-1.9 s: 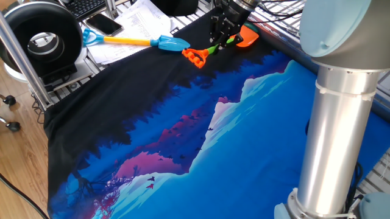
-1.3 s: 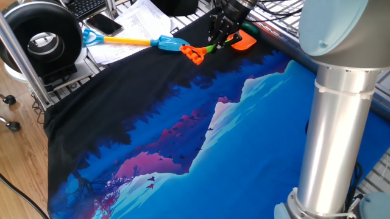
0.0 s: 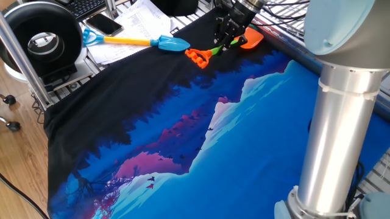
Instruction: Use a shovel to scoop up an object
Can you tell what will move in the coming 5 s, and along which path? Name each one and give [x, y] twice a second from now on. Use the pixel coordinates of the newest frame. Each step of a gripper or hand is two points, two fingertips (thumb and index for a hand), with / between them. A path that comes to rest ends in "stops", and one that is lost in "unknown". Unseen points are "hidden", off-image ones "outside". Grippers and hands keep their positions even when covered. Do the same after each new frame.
small green toy cucumber: [253, 29] [239, 33] [225, 38] [211, 43] stops
gripper: [216, 53]/[216, 53] [217, 49]/[216, 49] [215, 48]/[215, 48] [220, 55]/[217, 51] [221, 55]/[213, 42] [221, 46]/[212, 31] [223, 38]/[223, 38] [231, 36]/[231, 36] [233, 32]/[233, 32] [233, 32]/[233, 31] [235, 34]/[235, 34]

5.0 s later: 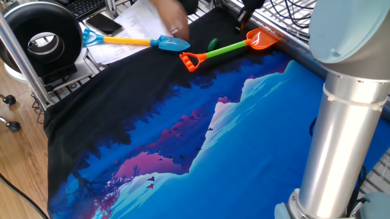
orange shovel with green shaft: [230, 48] [230, 48] [230, 48] [229, 47] [228, 47] [215, 52] [209, 56] stops
human hand: [173, 37]/[185, 41] [183, 66]/[193, 57] [181, 64]/[188, 55] [179, 62]/[187, 55] [177, 62]/[185, 55] [155, 65]/[167, 60] [147, 65]/[160, 62] [154, 47]/[165, 48] [160, 9]/[167, 14] outside outside

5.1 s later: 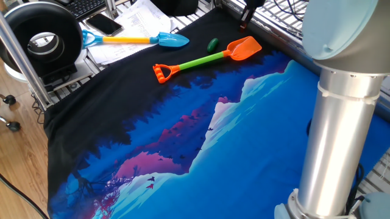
gripper: [240, 32]/[240, 32] [243, 33]/[243, 33] [239, 35]/[239, 35] [236, 39]/[236, 38] [239, 38]/[239, 38] [240, 36]/[240, 36] [240, 34]/[240, 33] [237, 38]/[237, 32] [229, 42]/[226, 26] [225, 45]/[221, 30] [218, 48]/[215, 38]

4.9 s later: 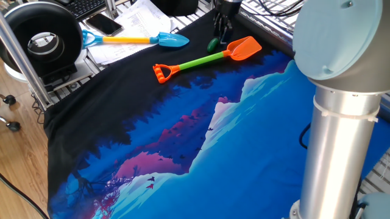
gripper: [218, 48]/[215, 38] [214, 53]/[209, 42] [212, 60]/[206, 49] [213, 63]/[205, 52] [212, 65]/[203, 53] [208, 67]/[199, 56] [204, 67]/[197, 57] [200, 68]/[194, 60] [197, 67]/[194, 63] [197, 66]/[196, 64] [197, 63]/[196, 63]

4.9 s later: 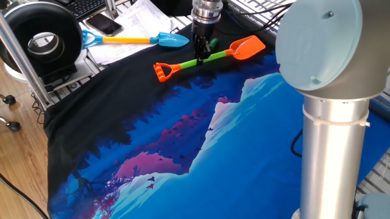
orange shovel with green shaft: [210, 58] [204, 57] [198, 56] [202, 54] [205, 51] [207, 50] [205, 48] [195, 47] [176, 44] [163, 46] [152, 49]
gripper: [197, 64]/[197, 63] [193, 62]/[192, 62] [188, 61]/[187, 60] [188, 60]/[188, 60] [195, 57]/[194, 56] [195, 56]/[195, 55] [195, 54]/[194, 53] [186, 54]/[185, 53] [166, 49]/[166, 48] [148, 51]/[148, 50] [141, 52]/[140, 51]

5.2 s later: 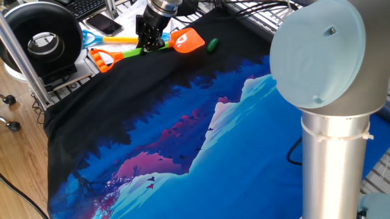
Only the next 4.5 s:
orange shovel with green shaft: [147, 50] [146, 52] [148, 54] [152, 55] [154, 56] [158, 56] [164, 57] [171, 56] [180, 55] [189, 53]
small green toy cucumber: [213, 44] [213, 44] [213, 44] [213, 44] [213, 44] [213, 44] [216, 46] [220, 46] [225, 43] [234, 38]
gripper: [141, 54]/[140, 53] [139, 56]/[138, 55] [143, 57]/[142, 56] [145, 58]/[145, 57] [148, 58]/[148, 57] [152, 59]/[151, 58] [157, 59]/[157, 59] [166, 58]/[166, 58] [175, 58]/[174, 57] [184, 56]/[183, 56]

